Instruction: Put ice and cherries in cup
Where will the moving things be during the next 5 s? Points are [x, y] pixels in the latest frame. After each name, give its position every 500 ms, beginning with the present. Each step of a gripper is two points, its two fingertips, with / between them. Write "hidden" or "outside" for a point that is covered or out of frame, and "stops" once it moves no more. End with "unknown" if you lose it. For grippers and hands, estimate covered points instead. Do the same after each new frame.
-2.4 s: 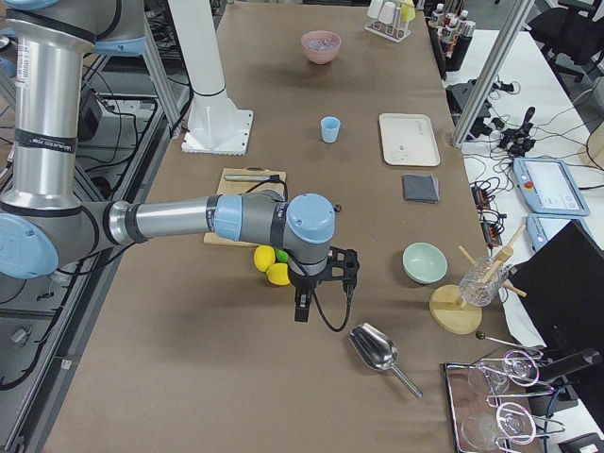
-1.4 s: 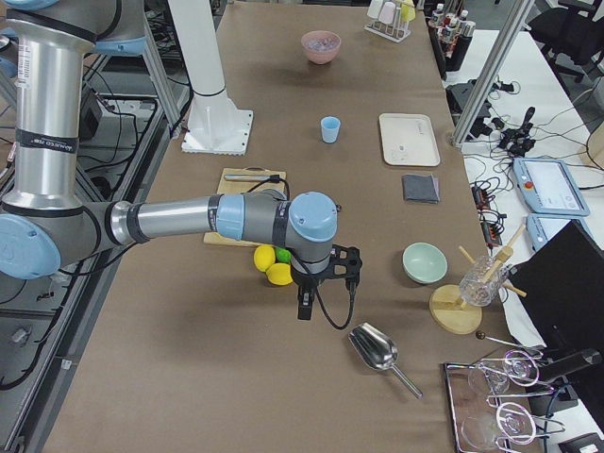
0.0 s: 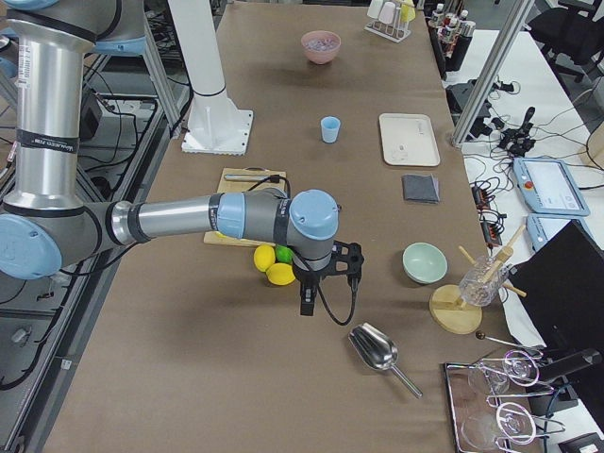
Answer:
robot's left gripper: outside outside/[342, 6] [347, 13]/[340, 20] [344, 29]/[334, 36] [333, 41]/[323, 47] [330, 45]/[323, 50] [329, 48]/[323, 52] [328, 51]/[321, 54] stops

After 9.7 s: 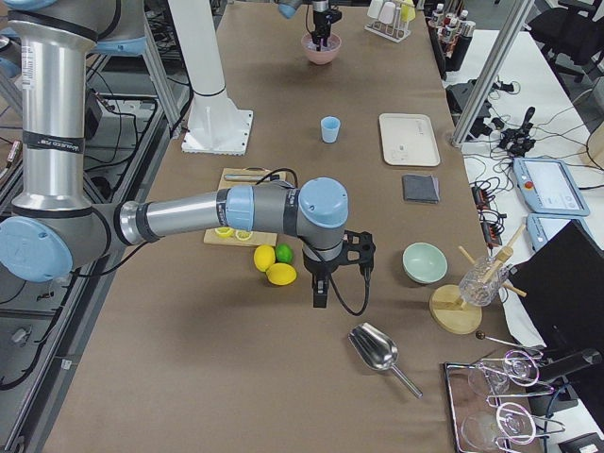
clear ice cube: [319, 47] [320, 48] [321, 45] [323, 40] [325, 38] [323, 59] [322, 81] [321, 102] [325, 110] [327, 115] [328, 117]
robot's left gripper: [324, 52]/[318, 56] [323, 53]/[318, 56] [321, 54]/[319, 55] [320, 49]/[317, 50] [327, 41]/[325, 43] [347, 47]/[344, 48] [339, 74]/[337, 75] [321, 106]/[319, 107] [325, 114]/[323, 115] [330, 119]/[328, 121] [333, 115]/[326, 121]

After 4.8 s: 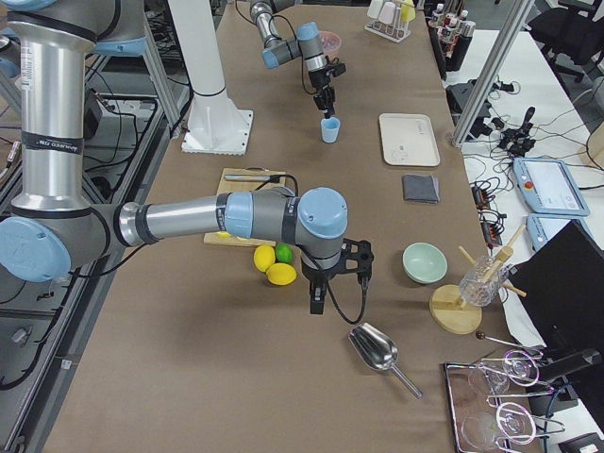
robot's left gripper: [331, 119]/[328, 122] [333, 101]/[326, 109] [339, 52]/[333, 62] [335, 32]/[327, 41] [328, 33]/[317, 41] [330, 40]/[318, 47] [330, 43]/[319, 50] [327, 42]/[317, 49] [323, 36]/[315, 44] stops
robot's right gripper: [319, 273]/[317, 308] [320, 271]/[318, 306] [323, 264]/[322, 299] [329, 259]/[331, 293] [331, 252]/[333, 286] [332, 254]/[333, 288] [334, 257]/[335, 291] [338, 260]/[339, 295] [343, 263]/[345, 297] stops

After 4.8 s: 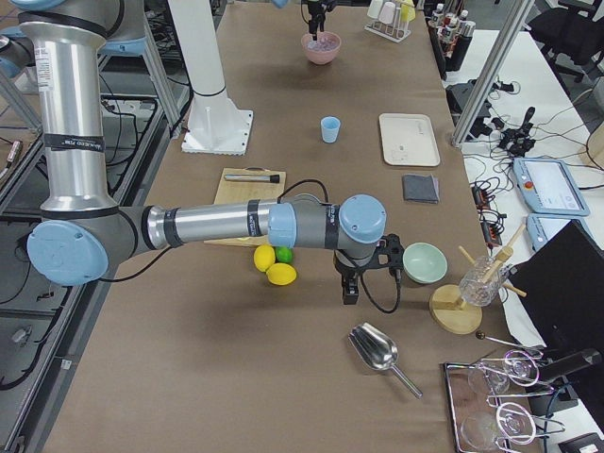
robot's right gripper: [345, 263]/[347, 297] [346, 260]/[349, 294] [347, 260]/[349, 293] [347, 260]/[349, 293] [347, 260]/[349, 294] [347, 260]/[349, 293] [347, 260]/[349, 293] [347, 258]/[349, 292] [349, 253]/[350, 286] [349, 251]/[351, 285] [349, 248]/[351, 281]

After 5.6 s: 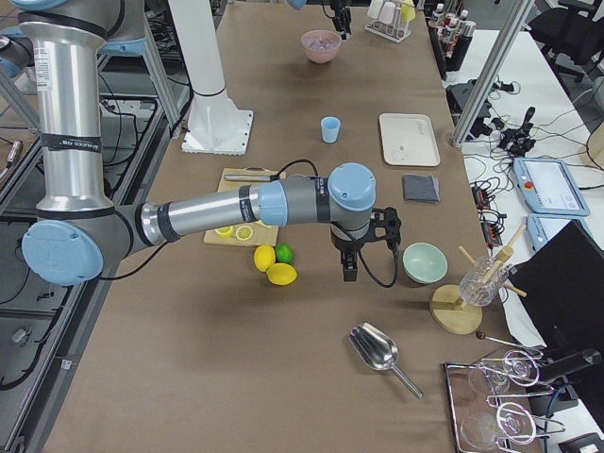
clear ice cube: [345, 37] [339, 67] [332, 96] [331, 108] [330, 119] hidden hidden hidden hidden hidden hidden
robot's left gripper: [349, 41]/[345, 45] [351, 68]/[348, 70] [335, 98]/[332, 101] [336, 115]/[333, 119] [334, 120]/[330, 124] [332, 112]/[326, 119] [347, 84]/[341, 92] [375, 51]/[373, 61] [388, 32]/[388, 42] [389, 16]/[389, 27] [387, 8]/[386, 20]
robot's right gripper: [346, 242]/[349, 275] [350, 238]/[353, 271] [351, 235]/[355, 268] [352, 234]/[356, 266] [352, 234]/[356, 266] [352, 234]/[356, 266] [361, 210]/[368, 240] [364, 184]/[369, 209] [351, 185]/[354, 207] [341, 188]/[344, 208] [340, 193]/[343, 213]

